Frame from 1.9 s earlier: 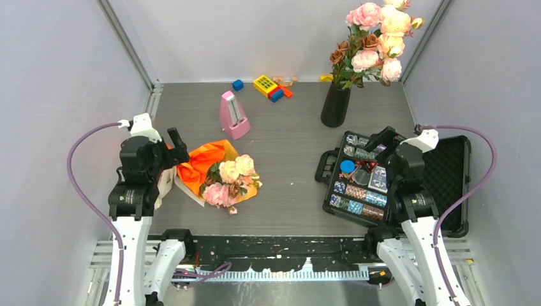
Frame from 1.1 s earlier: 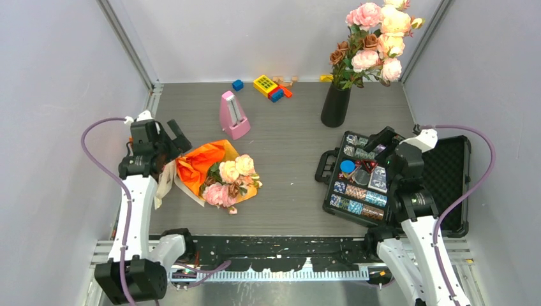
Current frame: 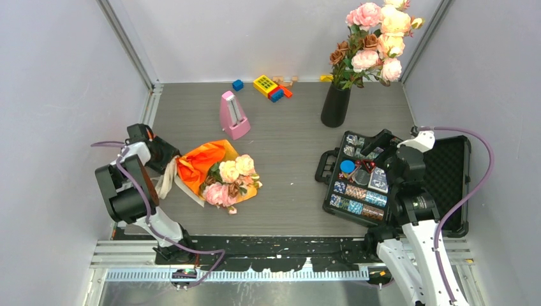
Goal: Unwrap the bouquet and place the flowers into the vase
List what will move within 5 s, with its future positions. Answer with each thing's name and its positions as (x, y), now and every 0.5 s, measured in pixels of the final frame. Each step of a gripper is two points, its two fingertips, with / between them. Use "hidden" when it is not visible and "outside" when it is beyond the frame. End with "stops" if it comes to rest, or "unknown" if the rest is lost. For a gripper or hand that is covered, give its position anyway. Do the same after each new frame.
orange-wrapped flower bouquet: (208, 171) (224, 172) (239, 174) (250, 172) stops
cream ribbon: (172, 179) (186, 176) (200, 173) (209, 169) (212, 164) stops
robot's left gripper: (172, 168)/(180, 156) (185, 159)/(185, 158) (213, 152)/(214, 152) (233, 146)/(233, 145) (225, 146)/(236, 139) (199, 152)/(220, 142) (193, 184)/(209, 169) (198, 181)/(204, 171) (199, 178)/(203, 172) (200, 174)/(202, 171) (200, 168)/(200, 168)
robot's right gripper: (368, 139)/(391, 151) (366, 139)/(389, 152) (364, 140)/(387, 152) (359, 141)/(382, 152) (345, 144)/(367, 152) (312, 155)/(331, 157) (281, 168)/(298, 167) (272, 154)/(287, 152) (270, 157)/(279, 155) (274, 157)/(275, 157) (273, 160)/(273, 160)

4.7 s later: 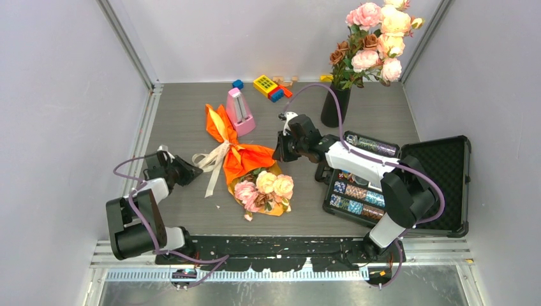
cream ribbon: (212, 162) (212, 162) (212, 161) (212, 161) (213, 161) (213, 160) (215, 158) (220, 155) (229, 154) stops
robot's left gripper: (200, 171)/(201, 170) (199, 163)/(199, 163) (193, 164)/(197, 161) (194, 174)/(201, 165) (197, 167)/(201, 163) (199, 164)/(200, 164) (199, 158)/(200, 158) (223, 141)/(224, 141) (255, 133)/(255, 133) (261, 135)/(272, 134) (238, 130)/(259, 130)
robot's right gripper: (274, 158)/(274, 158) (274, 163)/(274, 163) (270, 170)/(270, 170) (271, 170)/(271, 170) (271, 171)/(271, 171) (271, 171)/(271, 171) (272, 171)/(273, 171) (274, 170)/(277, 169) (282, 169)/(295, 167) (291, 169)/(308, 167) (293, 171)/(310, 169)

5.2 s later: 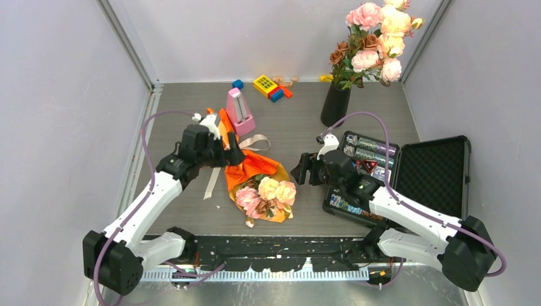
robot's left gripper: (223, 157)/(244, 155) (203, 179)/(224, 171) (211, 175)/(221, 171) (210, 168)/(221, 165) (214, 165)/(224, 162) (218, 165)/(225, 162) (220, 166)/(223, 165) (218, 158)/(226, 156) (219, 159)/(228, 157) stops

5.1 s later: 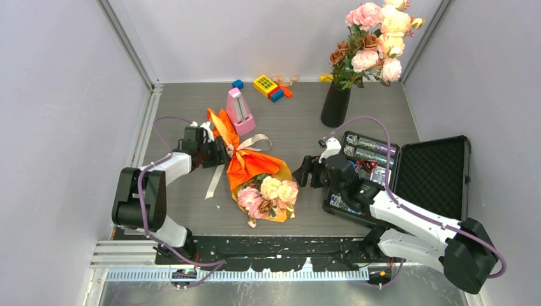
robot's left gripper: (219, 162)/(231, 160) (226, 162)/(227, 161) (233, 159)/(233, 159) (238, 152)/(238, 151) (241, 155)/(241, 155) stops
robot's right gripper: (294, 174)/(310, 171) (294, 173)/(310, 171) (291, 174)/(307, 171) (275, 164)/(287, 161) (243, 172)/(255, 167) (231, 176)/(240, 173) (228, 168)/(238, 166) (232, 165)/(238, 163) (239, 162)/(239, 162) (242, 162)/(242, 162) (244, 165)/(244, 165)

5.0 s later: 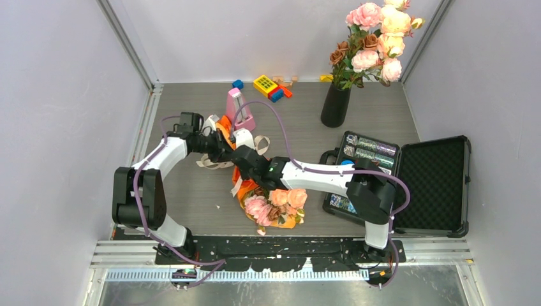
orange-wrapped flower bouquet: (263, 180) (272, 188) stops
cream ribbon: (234, 159) (237, 168) (253, 164) stops
robot's left gripper: (239, 158)/(239, 158) (218, 150)/(230, 145) (227, 177)/(235, 175) (235, 178)/(244, 178) (234, 175)/(242, 176) (236, 172)/(244, 173) (239, 170)/(246, 171) (242, 172)/(246, 173) (243, 172)/(243, 172) (242, 177)/(242, 177) (241, 179)/(241, 179)
robot's right gripper: (244, 165)/(244, 165) (253, 158)/(253, 158) (264, 152)/(264, 152) (262, 155)/(262, 155) (261, 156)/(261, 156) (263, 155)/(263, 155) (264, 154)/(264, 154) (264, 155)/(264, 155) (265, 153)/(265, 153) (262, 154)/(262, 154) (258, 149)/(258, 149)

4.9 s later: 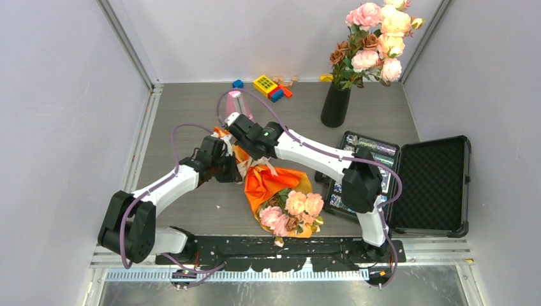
robot's left gripper: (241, 179)/(242, 179) (240, 178)/(241, 178) (238, 178)/(239, 178) (235, 178)/(236, 178) (234, 177)/(234, 177) (232, 177)/(232, 177) (230, 177)/(230, 177) (227, 177)/(227, 177) (223, 175)/(223, 175) (219, 173)/(220, 173) (215, 173)/(215, 173)
robot's right gripper: (258, 150)/(258, 150) (258, 145)/(258, 145) (259, 144)/(259, 144) (270, 149)/(270, 149) (273, 152)/(273, 152) (277, 152)/(277, 152) (281, 152)/(281, 152) (285, 153)/(285, 153) (291, 152)/(291, 152) (296, 150)/(296, 150) (304, 147)/(304, 147)

